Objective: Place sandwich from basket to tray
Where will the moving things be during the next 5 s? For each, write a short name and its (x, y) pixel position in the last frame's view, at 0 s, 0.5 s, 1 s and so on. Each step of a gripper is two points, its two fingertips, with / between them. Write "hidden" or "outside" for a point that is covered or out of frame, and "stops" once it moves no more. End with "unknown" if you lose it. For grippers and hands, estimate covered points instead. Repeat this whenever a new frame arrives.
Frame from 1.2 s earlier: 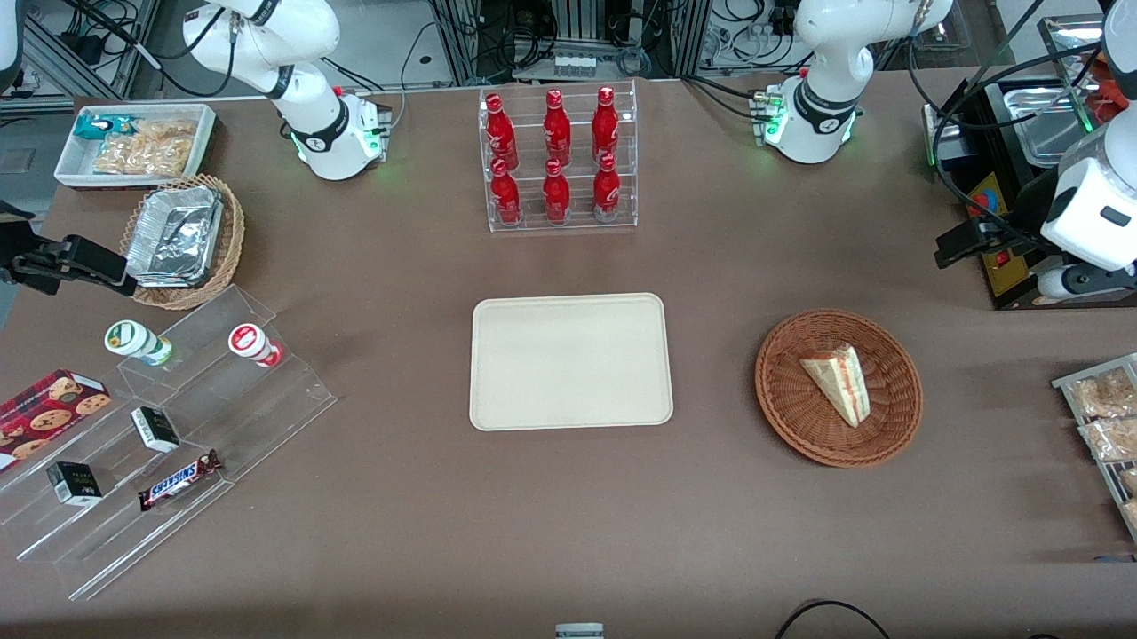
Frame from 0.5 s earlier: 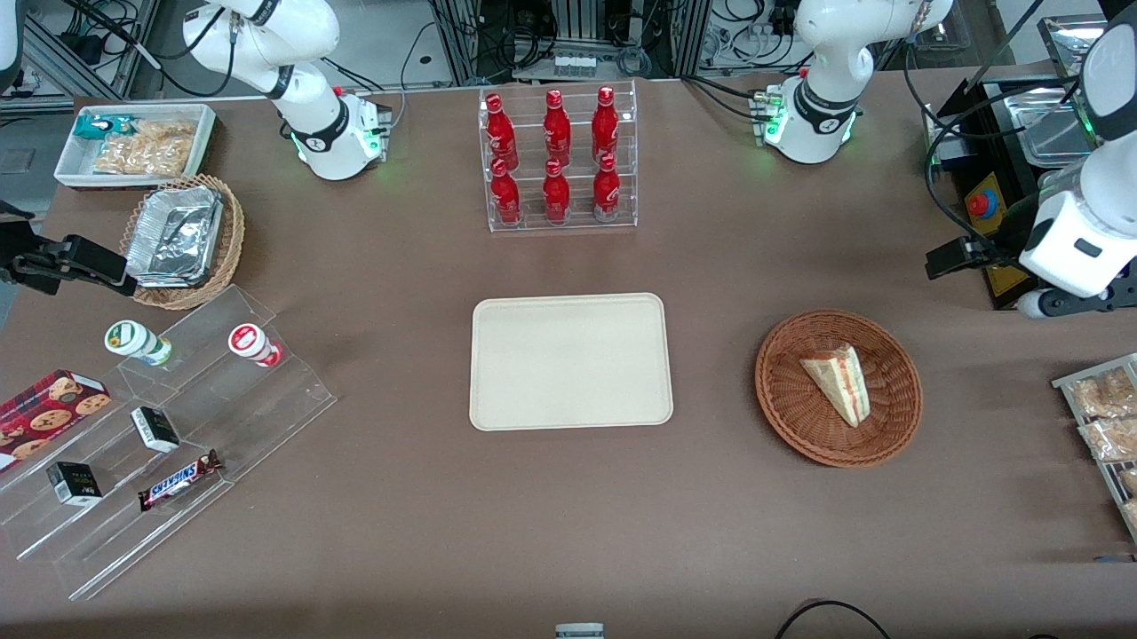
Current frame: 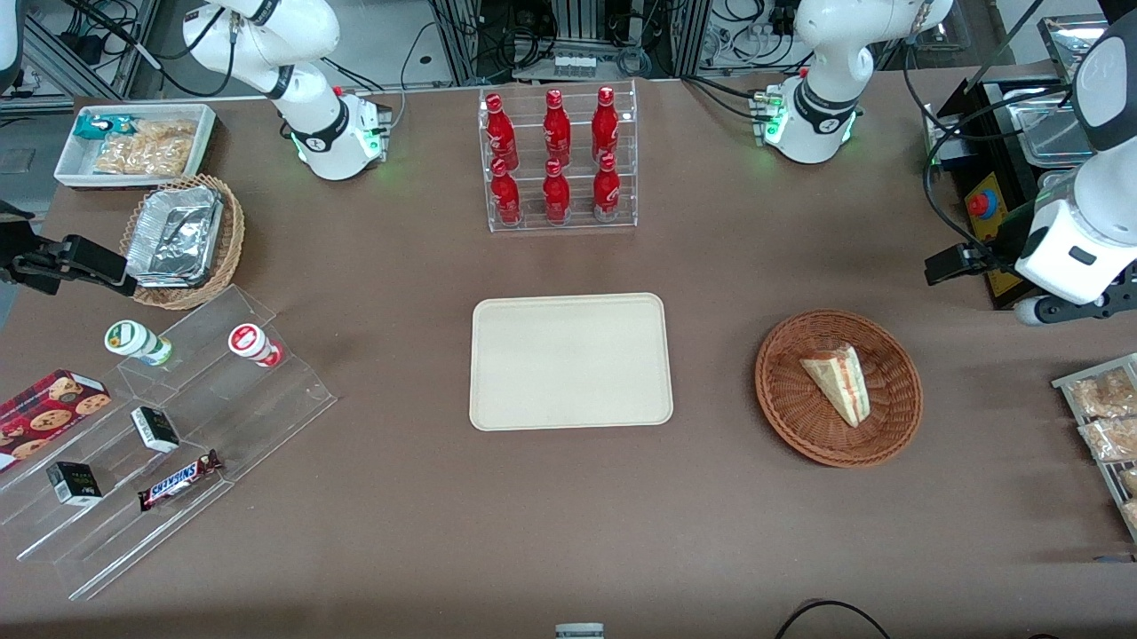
wrapped triangular sandwich: (840, 382) (840, 382) (840, 382) (840, 382) (840, 382) (845, 396) (754, 389) (637, 367) (604, 364) (586, 364) (579, 364)
gripper: (931, 278)/(997, 266) (890, 318)/(944, 301) (838, 356)/(874, 322) (826, 375)/(858, 341) (816, 376)/(840, 351) (832, 381)/(839, 374) (748, 358)/(756, 355) (628, 326)/(636, 325) (579, 334)/(593, 332) (572, 352)/(609, 344) (607, 363)/(660, 348)

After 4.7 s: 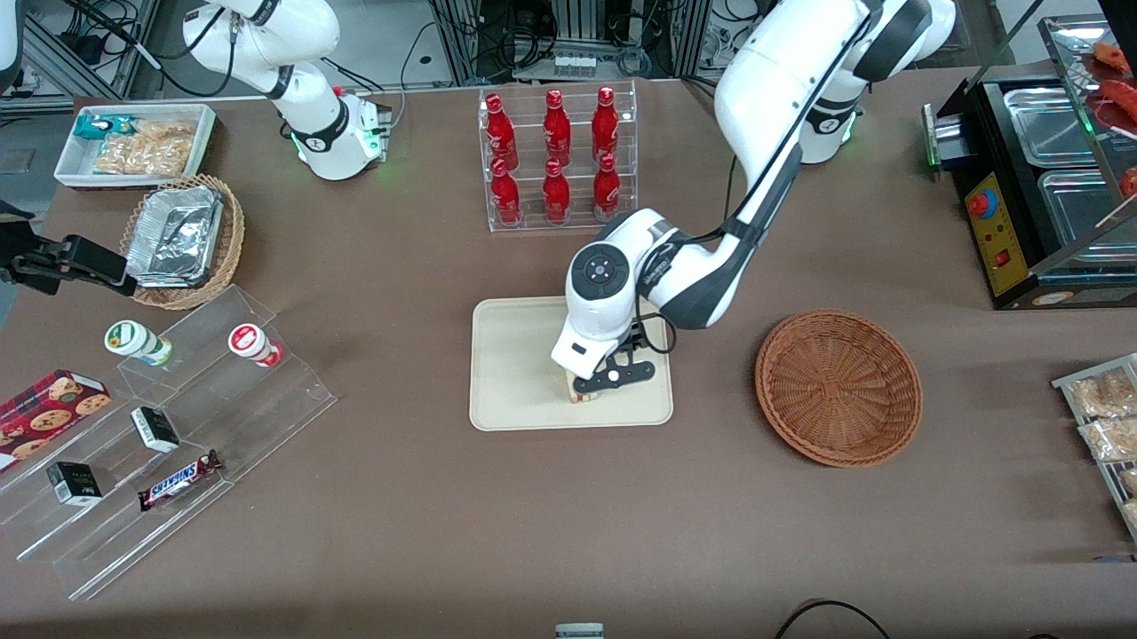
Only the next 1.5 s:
gripper: (579, 364)/(627, 353) (651, 352)/(708, 336) (810, 301)/(877, 277) (930, 254)/(1004, 236)

